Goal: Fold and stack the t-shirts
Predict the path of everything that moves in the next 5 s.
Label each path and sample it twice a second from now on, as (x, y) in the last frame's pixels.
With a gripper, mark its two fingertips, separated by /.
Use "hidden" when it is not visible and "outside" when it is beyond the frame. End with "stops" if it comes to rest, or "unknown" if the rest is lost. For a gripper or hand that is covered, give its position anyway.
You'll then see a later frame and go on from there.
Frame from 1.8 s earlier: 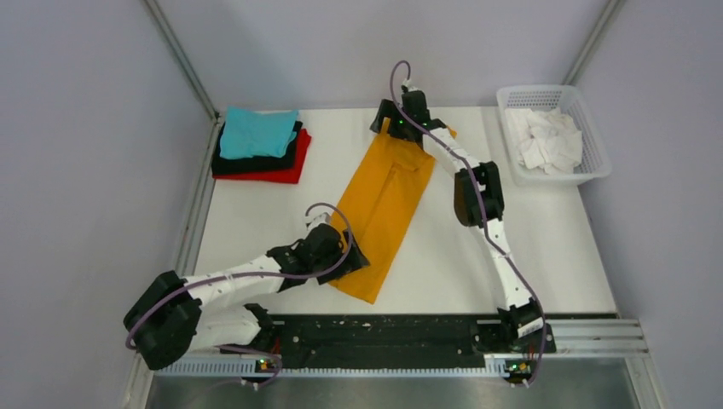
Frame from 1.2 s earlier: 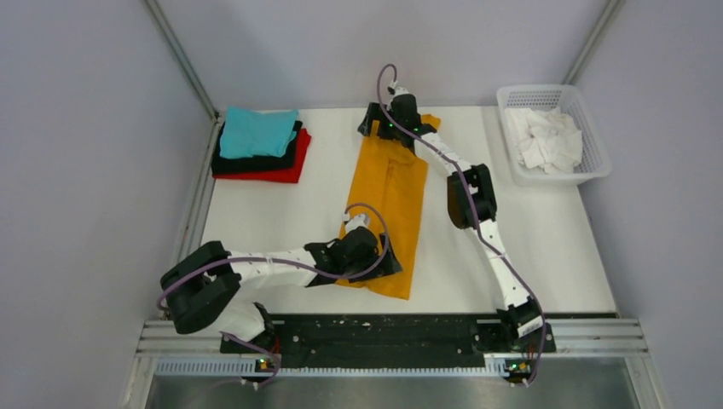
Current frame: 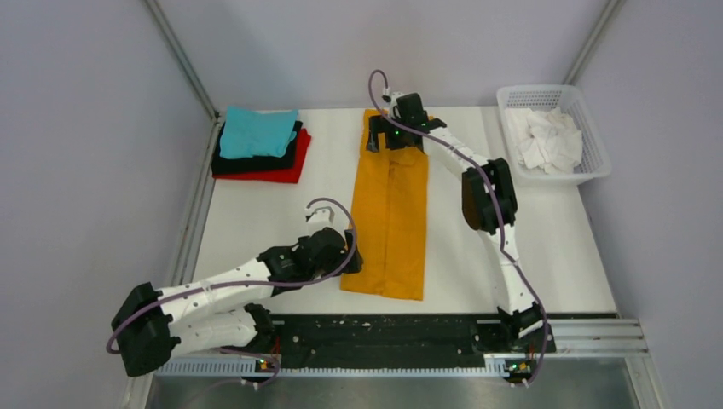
orange t-shirt: (391, 204) (391, 204) (391, 204) (391, 204) (391, 204) (391, 204) (390, 205) (390, 207) (390, 193) (391, 184) (391, 182)
robot's left gripper: (331, 264)/(362, 260) (324, 267)/(355, 262) (332, 281)/(355, 278) (346, 286)/(348, 286) (346, 289)/(346, 289) (349, 291)/(349, 291) (352, 306)/(352, 306) (359, 279)/(359, 279) (359, 228)/(359, 228) (358, 185)/(358, 185) (359, 183)/(360, 182)
robot's right gripper: (367, 149)/(391, 145) (392, 135)/(417, 135) (408, 151)/(434, 154) (407, 216)/(434, 217) (399, 294)/(420, 284) (408, 301)/(418, 296) (419, 311)/(419, 311) (413, 283)/(414, 283) (413, 231)/(413, 231) (416, 194)/(417, 194) (419, 191)/(419, 191)

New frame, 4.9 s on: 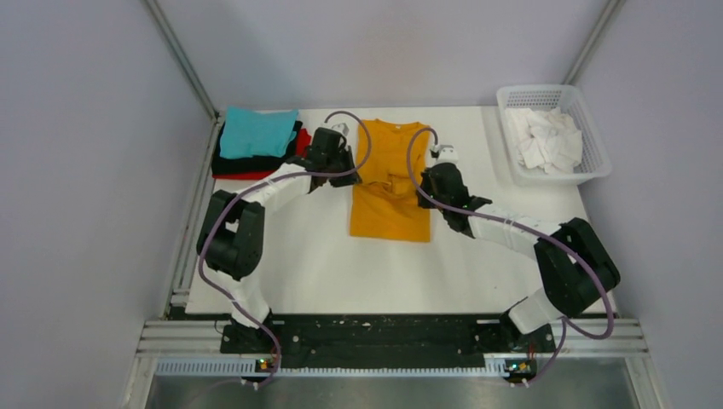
orange t-shirt: (391, 182) (392, 181) (392, 181) (392, 181) (392, 181) (395, 192) (401, 224) (401, 226) (402, 236) (402, 227) (400, 224)
robot's left gripper: (360, 181)/(360, 181) (345, 180)/(370, 175) (337, 225)/(363, 217) (347, 235)/(360, 230) (357, 231)/(357, 231) (357, 236)/(357, 236) (360, 280)/(360, 280) (356, 281)/(356, 281) (354, 276)/(354, 276) (346, 252)/(346, 252) (350, 202)/(350, 202)
robot's right gripper: (418, 191)/(419, 191) (409, 179)/(429, 181) (412, 210)/(438, 213) (415, 229)/(433, 232) (420, 235)/(427, 237) (421, 249)/(422, 249) (433, 291)/(434, 291) (436, 285)/(436, 285) (436, 278)/(436, 278) (442, 264)/(442, 264) (444, 228)/(445, 228)

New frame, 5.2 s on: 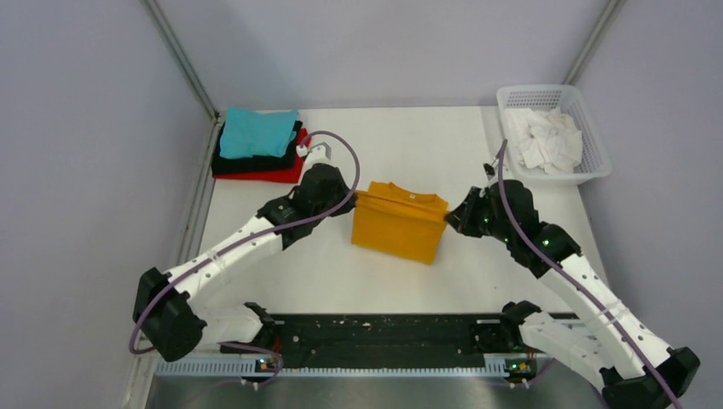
orange t-shirt: (399, 223) (402, 218) (403, 214) (403, 214) (403, 214) (403, 213) (403, 212) (345, 177) (318, 155) (293, 134) (283, 131)
robot's left gripper: (354, 195)/(354, 195) (364, 180)/(364, 180) (366, 177)/(372, 176) (361, 173)/(389, 167) (357, 203)/(384, 200) (370, 208)/(385, 207) (377, 200)/(377, 200) (318, 166)/(318, 166) (291, 127)/(291, 127) (276, 115)/(276, 115) (270, 97)/(270, 97)
robot's right gripper: (448, 216)/(448, 216) (452, 205)/(452, 205) (448, 202)/(450, 203) (435, 189)/(456, 199) (439, 206)/(461, 216) (445, 211)/(470, 221) (451, 212)/(477, 221) (454, 212)/(482, 221) (456, 217)/(484, 227) stops

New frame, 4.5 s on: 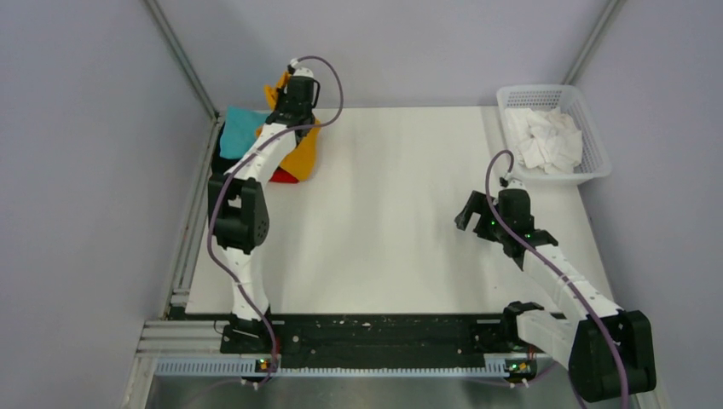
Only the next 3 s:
orange t-shirt: (293, 134) (283, 131) (273, 127) (263, 124) (257, 131) stops
robot's left gripper: (276, 115)/(276, 115) (270, 97)/(270, 97) (251, 92)/(251, 92) (234, 112)/(237, 113) (225, 120)/(254, 115) (266, 136)/(291, 126) (298, 220)/(323, 216)

